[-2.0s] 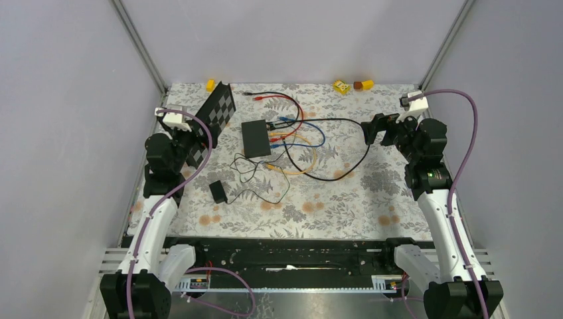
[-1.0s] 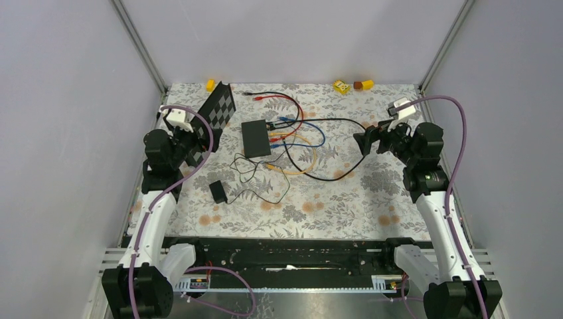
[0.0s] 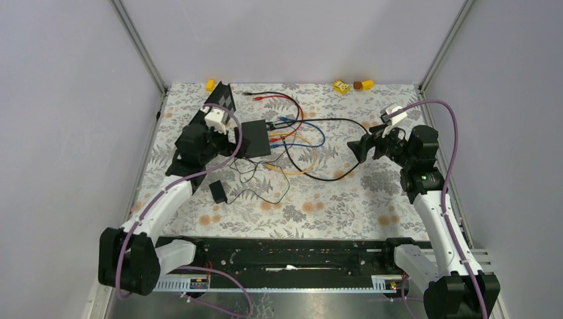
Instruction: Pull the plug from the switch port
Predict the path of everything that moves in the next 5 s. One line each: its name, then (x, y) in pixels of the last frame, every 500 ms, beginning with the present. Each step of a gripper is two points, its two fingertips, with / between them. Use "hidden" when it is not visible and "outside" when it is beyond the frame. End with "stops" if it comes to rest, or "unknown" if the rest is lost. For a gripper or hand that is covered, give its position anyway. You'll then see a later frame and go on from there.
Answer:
black network switch: (256, 138) (256, 138) (256, 138) (257, 140) (258, 142) (262, 154) (264, 163) stops
long black cable: (323, 148) (323, 148) (323, 148) (325, 152) (327, 158) (332, 180) (335, 196) stops
short black cable: (276, 108) (276, 108) (276, 108) (278, 110) (280, 112) (290, 126) (297, 135) stops
red ethernet cable: (282, 118) (282, 118) (282, 118) (284, 120) (287, 123) (296, 137) (303, 147) stops
blue ethernet cable: (299, 133) (299, 133) (299, 133) (300, 136) (301, 139) (305, 156) (309, 169) stops
yellow ethernet cable: (292, 153) (292, 153) (292, 153) (293, 156) (293, 160) (294, 178) (295, 190) stops
thin black power cord with plug: (259, 177) (259, 177) (259, 177) (259, 178) (259, 179) (259, 189) (259, 195) stops
robot's left gripper: (227, 133)/(249, 140) (261, 125)/(280, 137) (284, 134)/(297, 148) (294, 137)/(302, 147) (300, 147)/(301, 148) (303, 174)/(303, 175) (303, 184)/(306, 201) (281, 148)/(295, 168) (241, 144)/(261, 154) (242, 151)/(261, 160) (244, 152)/(263, 161)
robot's right gripper: (348, 142)/(368, 128) (347, 144)/(368, 130) (347, 144)/(368, 130) (347, 145)/(367, 131) (347, 145)/(367, 131) (347, 145)/(367, 131) (348, 145)/(368, 131) (347, 140)/(368, 130) (312, 141)/(327, 130) (291, 155)/(300, 147) (298, 148)/(305, 142)

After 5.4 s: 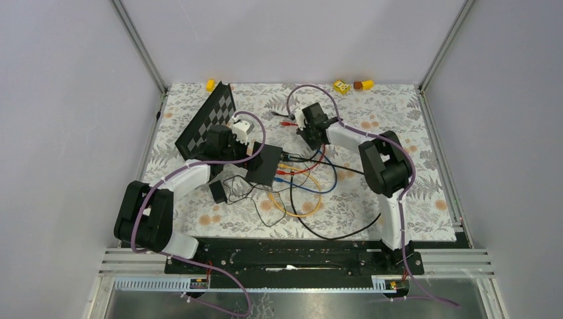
short black cable: (299, 137) (305, 137) (310, 137) stops
robot's left gripper: (244, 152)/(263, 161) (244, 151)/(262, 160) (246, 153)/(264, 164) (246, 161)/(262, 173) (245, 170)/(261, 180) stops
robot's right gripper: (311, 146)/(314, 144) (327, 145)/(330, 142) (318, 146)/(329, 136) (297, 143)/(305, 137) (291, 150)/(298, 147) (288, 151)/(293, 149) (286, 152)/(289, 151) stops

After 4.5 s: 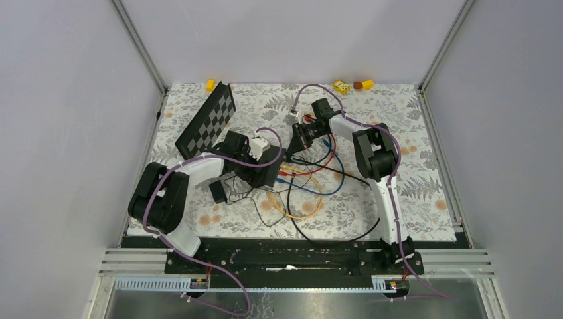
robot's left gripper: (248, 171)/(264, 183) (249, 170)/(265, 183) (250, 169)/(267, 181) (253, 155)/(269, 168) (265, 156)/(281, 171) (266, 156)/(281, 168) stops

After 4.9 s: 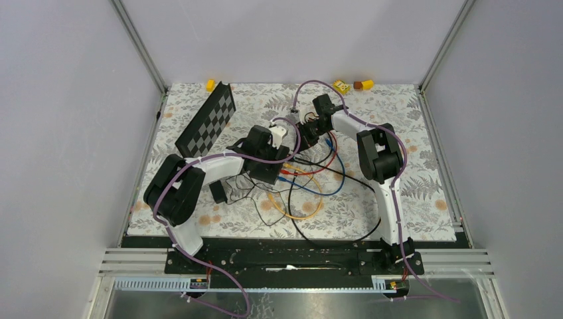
thin black power cord with plug: (262, 192) (263, 191) (266, 191) (267, 193) (267, 194) (267, 194) (265, 193) (246, 185) (226, 177) (217, 179) (202, 175)
robot's left gripper: (265, 156)/(281, 166) (262, 153)/(280, 164) (266, 154)/(281, 170) (242, 157)/(259, 172) (238, 175)/(254, 190) (242, 184)/(254, 195) (245, 188)/(245, 188) (223, 167)/(223, 167) (193, 164)/(193, 164) (183, 172)/(183, 172) (155, 167)/(155, 167)
robot's right gripper: (295, 152)/(296, 151) (304, 139)/(305, 139) (310, 142)/(311, 142) (292, 155)/(292, 155) (289, 157)/(290, 156) (290, 159)/(291, 158) (291, 155)/(292, 154) (287, 146)/(288, 145) (259, 161)/(260, 160) (241, 184)/(243, 183) (252, 178)/(255, 173)

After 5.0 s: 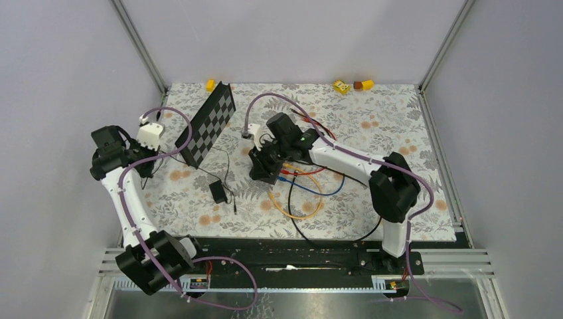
black power adapter: (218, 191) (218, 191) (218, 191) (218, 191) (218, 191) (218, 191) (216, 191) (202, 189) (195, 188) stops
thin black power cord with plug: (201, 174) (209, 179) (221, 186) (220, 188) (221, 191) (221, 193) (219, 194) (213, 198) stops
robot's left gripper: (154, 167)/(154, 167) (174, 182)/(174, 182) (186, 178)/(197, 186) (198, 170)/(216, 186) (236, 171)/(249, 188) (240, 176)/(248, 186) (233, 182)/(233, 182) (207, 174)/(207, 174) (203, 177)/(211, 183) (219, 167)/(235, 182) (237, 155)/(253, 169)
robot's right gripper: (253, 178)/(255, 173) (268, 179)/(271, 173) (286, 172)/(289, 166) (297, 168)/(300, 162) (311, 171)/(316, 165) (316, 172)/(320, 165) (315, 173)/(320, 166) (316, 173)/(320, 167) (315, 175)/(319, 168) (315, 175)/(319, 168) (305, 166)/(316, 155)

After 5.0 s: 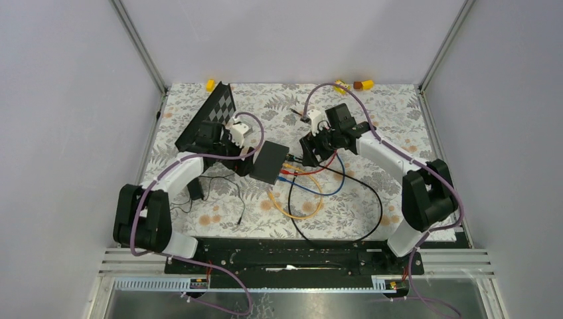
robot's left gripper: (238, 156)/(254, 169) (247, 157)/(264, 167) (247, 158)/(263, 168) (248, 156)/(265, 167) (251, 157)/(267, 169) (251, 161)/(267, 173) (251, 165)/(266, 177) (253, 170)/(267, 183) stops
robot's right gripper: (303, 164)/(315, 153) (291, 159)/(303, 152) (292, 155)/(304, 149) (295, 151)/(307, 146) (294, 145)/(306, 140) (292, 149)/(304, 146) (293, 152)/(302, 151) (292, 153)/(299, 154) (290, 154)/(296, 155) stops

